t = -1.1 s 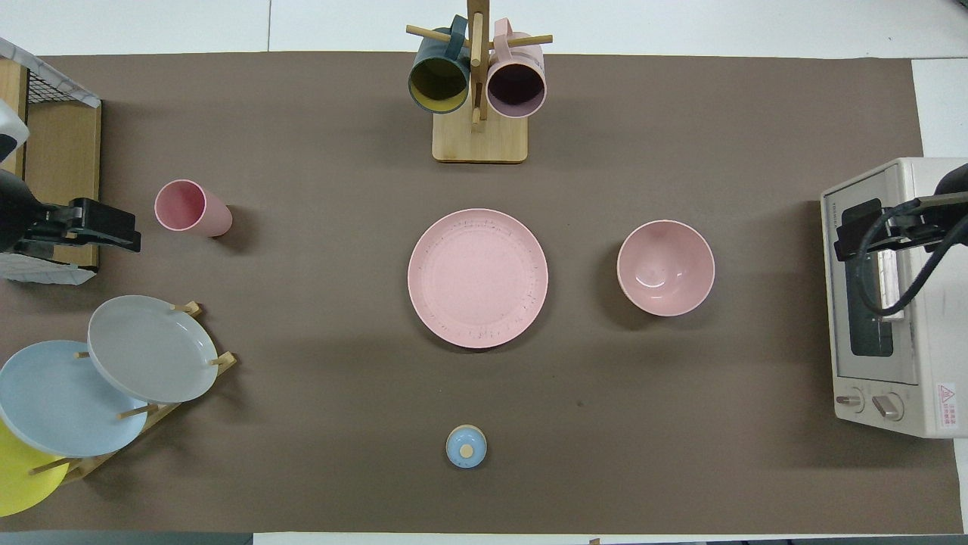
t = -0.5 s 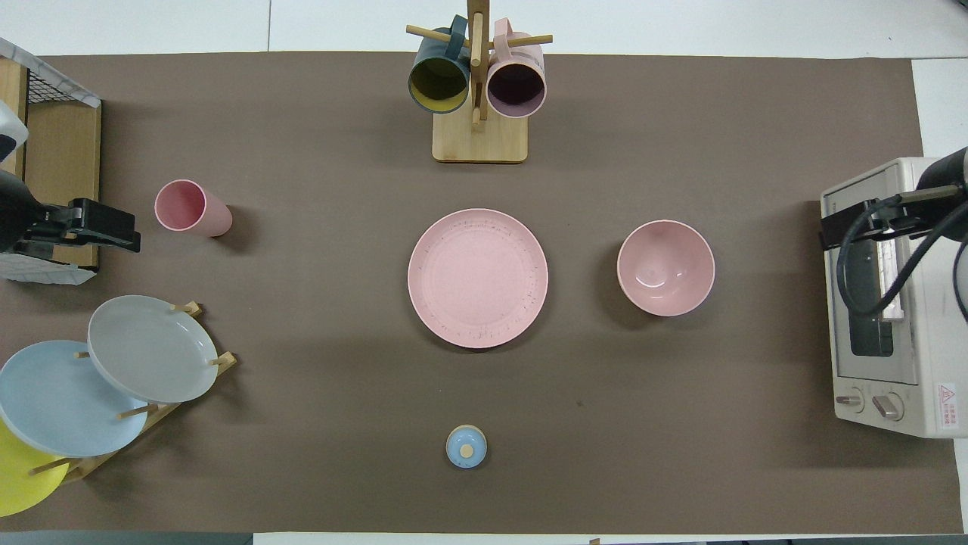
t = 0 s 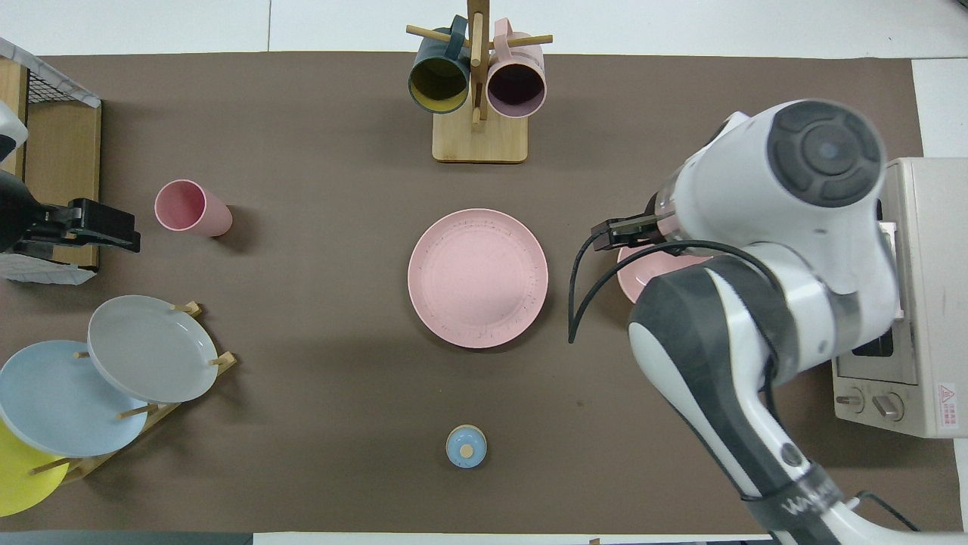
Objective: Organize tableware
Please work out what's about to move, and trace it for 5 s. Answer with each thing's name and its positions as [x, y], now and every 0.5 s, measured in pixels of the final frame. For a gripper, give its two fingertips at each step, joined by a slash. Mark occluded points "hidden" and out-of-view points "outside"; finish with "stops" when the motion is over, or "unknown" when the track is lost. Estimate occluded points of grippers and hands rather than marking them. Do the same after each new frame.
pink bowl: [665, 268] [665, 268] [666, 267] [627, 266] [532, 266] [493, 272] [476, 278] stops
pink cup: [192, 209] [192, 209] [192, 209] [192, 209] [192, 209] [192, 209] [192, 209] [192, 209] [191, 206] [188, 199] [369, 223]
robot's left gripper: [129, 241]/[45, 247] [129, 241]/[45, 247] [129, 241]/[45, 247] [128, 236]/[45, 243] [164, 213]/[89, 219] [221, 192]/[162, 198] [227, 194]/[170, 201] [234, 199]/[179, 205] [218, 205]/[208, 206] [215, 184]/[212, 184] [415, 207]/[411, 209]
robot's right gripper: [687, 229]/[618, 239] [650, 265]/[594, 274] [638, 278]/[610, 285] [616, 277]/[613, 277] [494, 275]/[491, 275] [428, 275]/[426, 275] [435, 282]/[428, 282] [505, 234]/[448, 237] [693, 205]/[617, 213] [876, 222]/[794, 229] [874, 252]/[796, 255]

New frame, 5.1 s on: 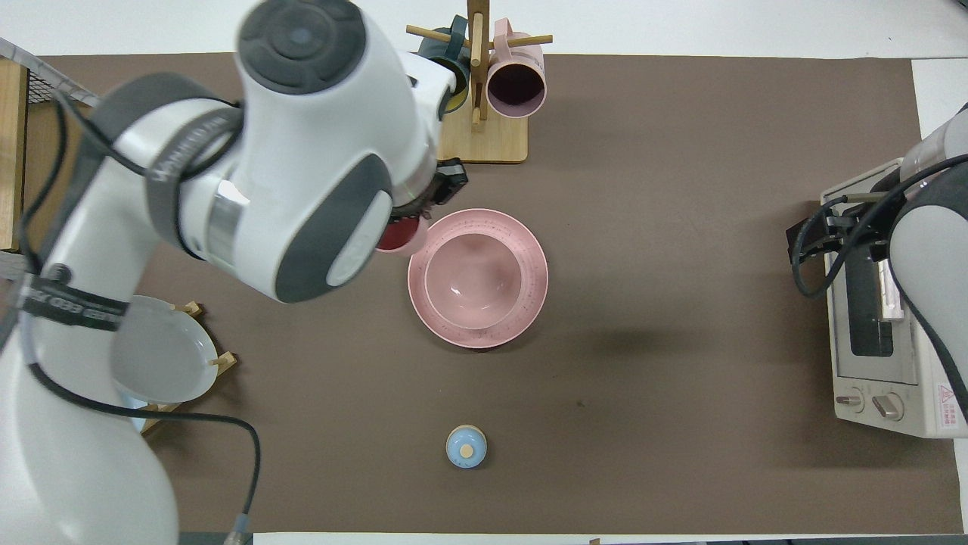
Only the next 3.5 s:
pink cup: [398, 227] hidden hidden [470, 274] stops
robot's left gripper: [441, 216]/[438, 217] [480, 245]/[477, 246] [482, 253]/[479, 255] [494, 243]/[461, 259] [336, 191]/[267, 221] [150, 230]/[68, 246] [135, 236]/[54, 246] [113, 249]/[26, 259]
robot's right gripper: [874, 253]/[797, 257] [867, 244]/[791, 249] [886, 235]/[810, 242] [874, 237]/[799, 246] [893, 249]/[816, 256] [904, 246]/[826, 252] stops

